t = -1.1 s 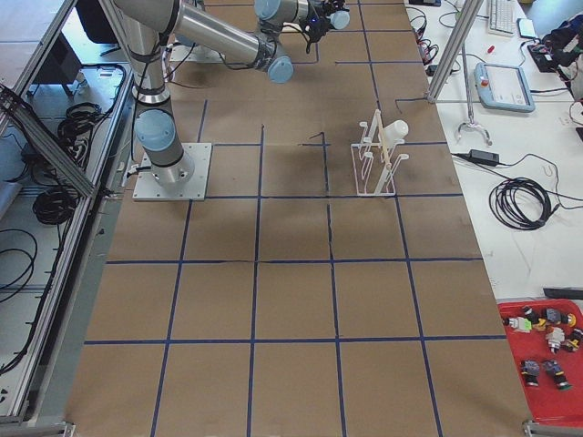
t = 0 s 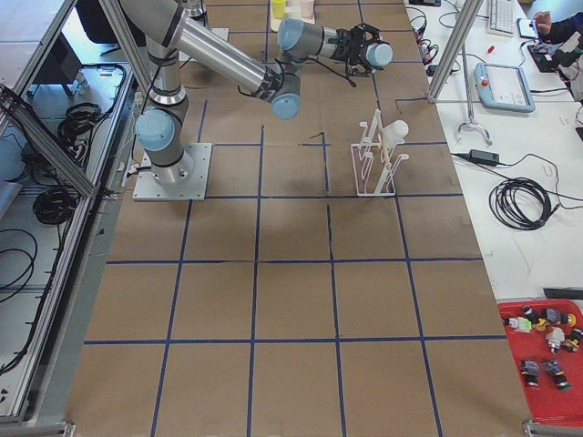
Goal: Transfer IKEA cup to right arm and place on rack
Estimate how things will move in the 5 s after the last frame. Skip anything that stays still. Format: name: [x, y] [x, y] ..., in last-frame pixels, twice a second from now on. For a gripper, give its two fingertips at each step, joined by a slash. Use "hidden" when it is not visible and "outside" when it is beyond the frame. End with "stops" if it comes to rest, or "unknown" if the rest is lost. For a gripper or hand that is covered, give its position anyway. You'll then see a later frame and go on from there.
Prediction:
light blue cup: [378, 55] [389, 79] [401, 104] [406, 119] [408, 132] [411, 144] [408, 156] [403, 162] stops
robot's right gripper: [386, 44]/[381, 66] [398, 74]/[396, 94] [410, 102]/[409, 120] [424, 122]/[425, 139] [426, 137]/[427, 153] [422, 138]/[423, 154] [417, 139]/[417, 155] [416, 133]/[417, 155] [420, 118]/[421, 141] [411, 92]/[413, 114] [385, 70]/[388, 92]

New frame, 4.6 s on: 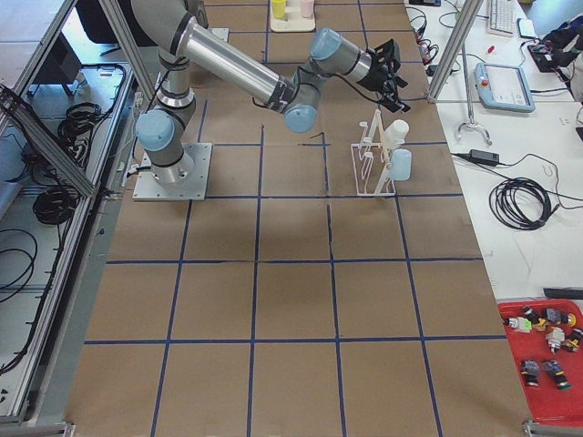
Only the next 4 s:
robot's right gripper: [405, 85]/[407, 107] [375, 64]/[378, 85] [341, 54]/[341, 75] [317, 50]/[316, 69] [314, 50]/[313, 68] stops

